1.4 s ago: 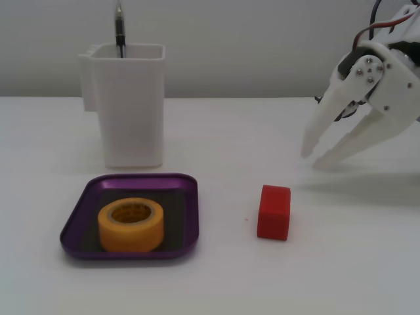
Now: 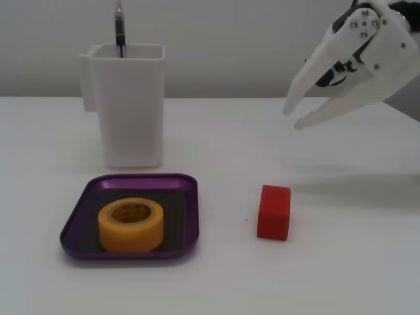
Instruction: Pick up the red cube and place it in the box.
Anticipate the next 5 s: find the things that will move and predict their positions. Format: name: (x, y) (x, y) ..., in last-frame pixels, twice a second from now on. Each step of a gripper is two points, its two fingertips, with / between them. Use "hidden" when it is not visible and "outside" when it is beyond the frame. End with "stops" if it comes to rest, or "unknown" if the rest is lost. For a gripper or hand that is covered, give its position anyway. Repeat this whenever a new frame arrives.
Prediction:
red cube: (274, 213) (274, 213) (274, 213) (269, 212) (265, 212) (246, 193) (215, 160) (190, 159) (165, 158) (146, 161) (138, 172)
white robot gripper: (287, 114)/(295, 127) (265, 147)/(306, 161) (247, 179)/(312, 194) (232, 192)/(296, 211) (233, 203)/(294, 222) (220, 191)/(274, 206) (188, 162)/(234, 171) (166, 160)/(207, 172) (144, 159)/(180, 173) (148, 146)/(182, 163) (192, 117)/(225, 138)

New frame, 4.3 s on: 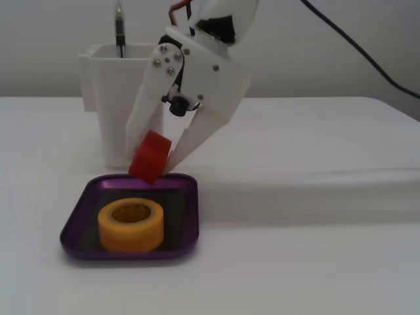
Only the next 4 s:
red cube: (150, 157) (141, 168) (133, 179) (127, 188) stops
white robot gripper: (131, 157)/(164, 173) (174, 129)/(208, 148) (218, 100)/(252, 124) (256, 86)/(288, 114) (275, 129)/(298, 156) (303, 158)/(312, 167) (305, 158)/(312, 168) stops

